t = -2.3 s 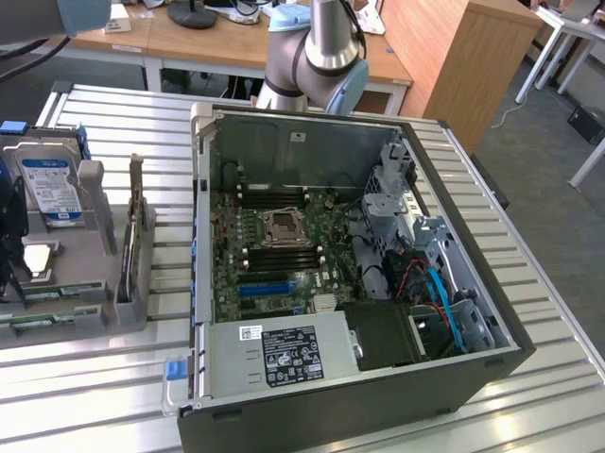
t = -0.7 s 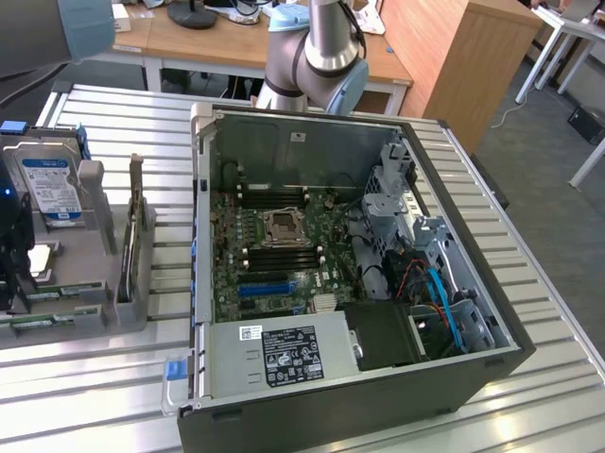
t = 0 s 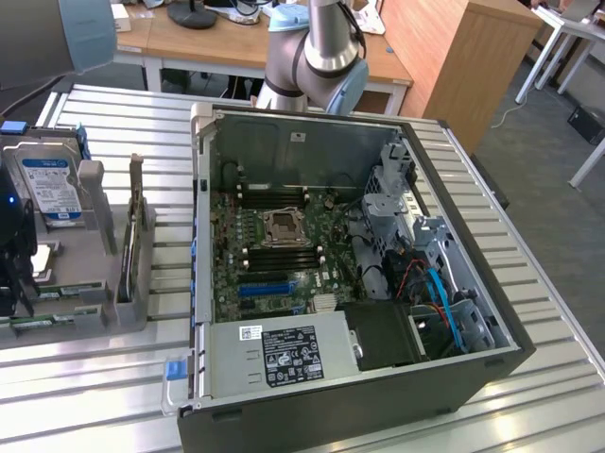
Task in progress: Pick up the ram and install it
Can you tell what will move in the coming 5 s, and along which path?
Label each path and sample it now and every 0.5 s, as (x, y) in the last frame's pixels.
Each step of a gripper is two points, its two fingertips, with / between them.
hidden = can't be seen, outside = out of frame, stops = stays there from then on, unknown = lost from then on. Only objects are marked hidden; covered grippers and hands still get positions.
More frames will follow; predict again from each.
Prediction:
robot gripper: (29, 315)/(37, 292) (32, 318)/(39, 295) (32, 319)/(40, 297) (33, 320)/(41, 297) (36, 321)/(44, 298) (42, 321)/(49, 299) (49, 322)/(54, 299) (51, 322)/(56, 299) stops

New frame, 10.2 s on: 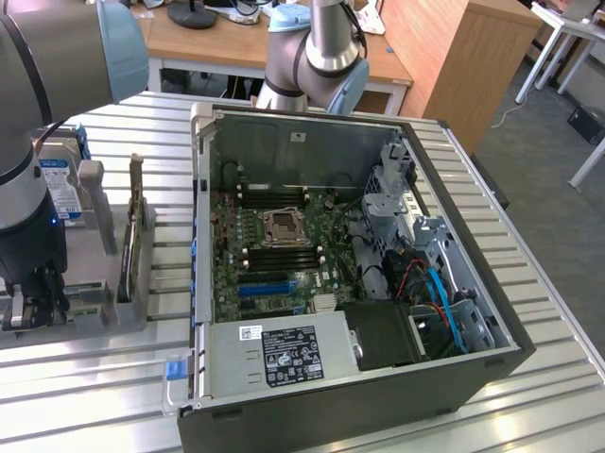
green RAM stick: (46, 320) (46, 320) (46, 320) (46, 320) (46, 320) (46, 319) (44, 315) (42, 309) (40, 304) (38, 298) (36, 292)
robot gripper: (59, 323)/(63, 308) (59, 321)/(63, 310) (59, 320)/(62, 312) (60, 319)/(61, 313) (59, 319)/(61, 313) (59, 318)/(61, 312) (57, 314)/(59, 308) (54, 308)/(57, 302) (52, 302)/(54, 296) (49, 296)/(52, 291) (47, 290)/(50, 285)

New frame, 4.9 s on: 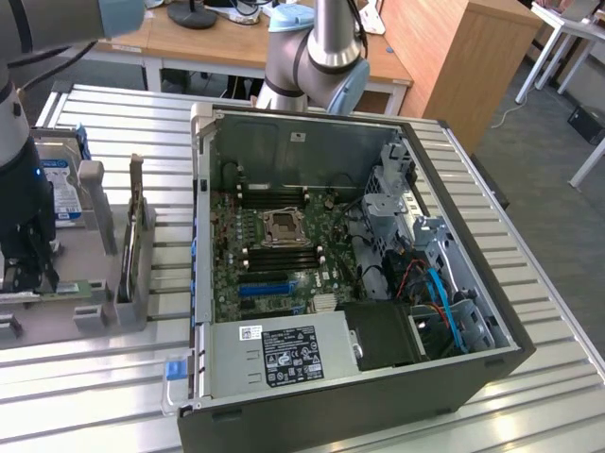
green RAM stick: (37, 293) (34, 287) (32, 280) (29, 274) (28, 270) (27, 267) (26, 263) (25, 260) (24, 258) (24, 255) (21, 247)
robot gripper: (47, 292)/(50, 286) (44, 285)/(47, 280) (42, 279)/(44, 273) (39, 273)/(42, 267) (38, 270)/(41, 264) (37, 267)/(40, 261) (36, 264)/(38, 258) (34, 261)/(37, 256) (33, 259)/(36, 253) (32, 256)/(35, 250) (30, 248)/(33, 242)

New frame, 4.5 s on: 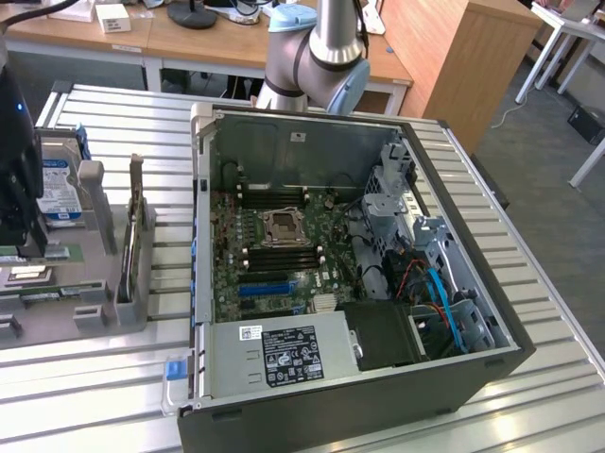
green RAM stick: (24, 255) (21, 247) (19, 239) (16, 231) (14, 223) (11, 216) (8, 205) (4, 192) (2, 179) (1, 166) (0, 154)
robot gripper: (32, 256)/(35, 250) (30, 248)/(33, 242) (28, 240)/(30, 235) (25, 233)/(28, 227) (23, 225)/(26, 219) (19, 215)/(22, 210) (16, 204)/(19, 198) (12, 190)/(15, 185) (8, 177)/(11, 171) (4, 164)/(7, 158) (1, 151)/(4, 145)

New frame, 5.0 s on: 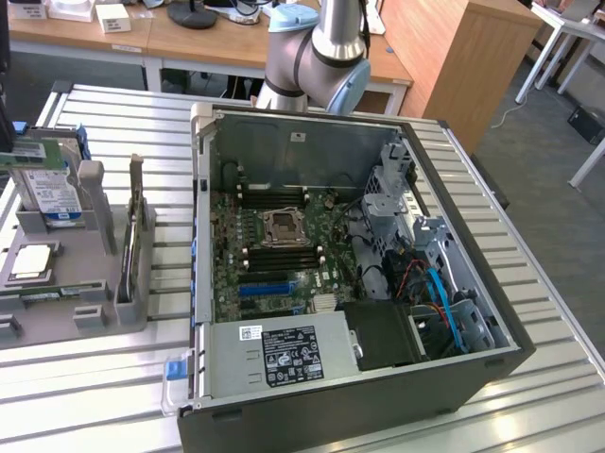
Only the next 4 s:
green RAM stick: (0, 154) (0, 148) (1, 147) (4, 147) (19, 147) (33, 147) (44, 148) (55, 148) (66, 148)
robot gripper: (1, 151)/(4, 145) (0, 145)/(2, 140) (5, 144)/(7, 139) (13, 144)/(16, 139) (30, 145)/(33, 139) (45, 146)/(48, 140) (59, 146)/(61, 140) (73, 147)/(75, 141) (86, 147)/(88, 141)

